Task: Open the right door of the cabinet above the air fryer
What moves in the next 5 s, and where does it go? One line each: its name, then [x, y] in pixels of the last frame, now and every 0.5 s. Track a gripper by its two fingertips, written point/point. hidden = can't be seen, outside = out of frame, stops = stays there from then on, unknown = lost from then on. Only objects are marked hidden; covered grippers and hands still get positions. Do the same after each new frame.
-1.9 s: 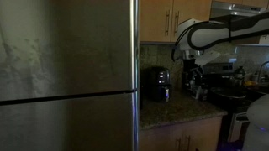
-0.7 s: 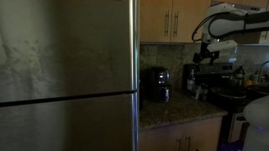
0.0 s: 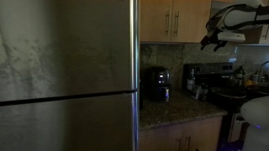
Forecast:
gripper: [214, 50]/[202, 49] [214, 48]/[203, 45] [215, 35]/[207, 30] [209, 31]/[202, 26] [187, 25]/[180, 21] [185, 28]/[177, 25] [182, 27]/[174, 24] [180, 26]/[177, 25] [178, 26]/[178, 26] [189, 24]/[188, 24] [208, 23]/[204, 23]

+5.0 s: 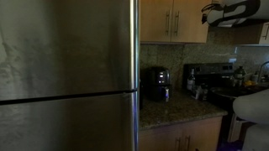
gripper: [208, 23]/[204, 23] [199, 20]/[190, 16] [188, 22]/[179, 19] [183, 24]/[173, 22] [182, 31]/[173, 29] [187, 31]/[178, 28] [185, 29]/[176, 25] [184, 29]/[176, 25] [184, 32]/[176, 29] [178, 30]/[176, 29] [177, 29]/[177, 29]

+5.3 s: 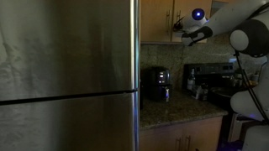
wooden cabinet door: [192, 20] [193, 20] [194, 20] [196, 20] [198, 20] [205, 19] [213, 19] [220, 19] [226, 20] [225, 20] [224, 20]
gripper: [179, 28]/[178, 28] [182, 27]/[182, 27] [186, 27]/[186, 27] [189, 26]/[188, 26] [191, 26]/[191, 26] [206, 24]/[206, 24] [218, 22]/[218, 22] [241, 22]/[241, 22] outside [255, 50]/[244, 51] [235, 53]/[219, 53]

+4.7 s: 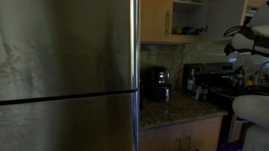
gripper: [243, 54]/[228, 54] [238, 48]/[222, 49] [264, 30]/[247, 28] outside/[257, 26] outside/[254, 39] outside/[263, 33] outside outside outside outside outside

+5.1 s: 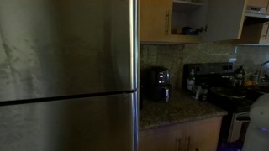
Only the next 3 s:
gripper: outside outside outside outside outside outside [241, 7]/[229, 7]

